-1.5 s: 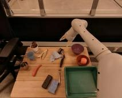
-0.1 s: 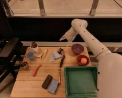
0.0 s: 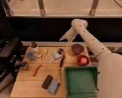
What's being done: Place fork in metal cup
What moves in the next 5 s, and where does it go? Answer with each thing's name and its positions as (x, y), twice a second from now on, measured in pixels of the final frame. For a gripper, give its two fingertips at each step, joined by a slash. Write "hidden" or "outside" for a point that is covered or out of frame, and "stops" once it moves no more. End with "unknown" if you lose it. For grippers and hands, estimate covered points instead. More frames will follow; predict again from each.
robot's right gripper: (68, 47)/(61, 40) (68, 47)/(61, 40) (68, 47)/(61, 40) (66, 51)/(58, 46) (67, 54)/(58, 50) (67, 54)/(57, 51) (68, 59)/(58, 57) (66, 62)/(57, 60) (66, 63)/(56, 62) (64, 65)/(55, 64) (64, 68)/(54, 68)

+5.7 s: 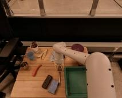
metal fork: (60, 77) (60, 76) (59, 74) (56, 63) (54, 56) (53, 52) (51, 47) (44, 47) (35, 51) (33, 53) (30, 53)
crumpled gray cloth: (55, 56) (55, 56) (55, 56) (55, 56) (55, 56) (54, 55) (52, 55) stops
robot's right gripper: (61, 70)/(57, 70) (59, 70)/(58, 70) (60, 66)/(59, 66) (58, 56)/(58, 56) (55, 47)/(54, 47) (53, 41)/(52, 41) (53, 41)/(52, 41) (45, 42)/(45, 42) (37, 47)/(36, 47) (35, 48)/(35, 48) (32, 49)/(32, 48)

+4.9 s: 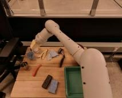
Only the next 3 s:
metal fork: (31, 53) (26, 54) (23, 57) (24, 59) (25, 61) stops
robot's right gripper: (34, 48)/(33, 48) (28, 49)/(28, 49) (25, 52)/(24, 51) (26, 54)/(25, 54) (27, 57)/(27, 56) (28, 58)/(26, 57) (30, 58)/(24, 56)

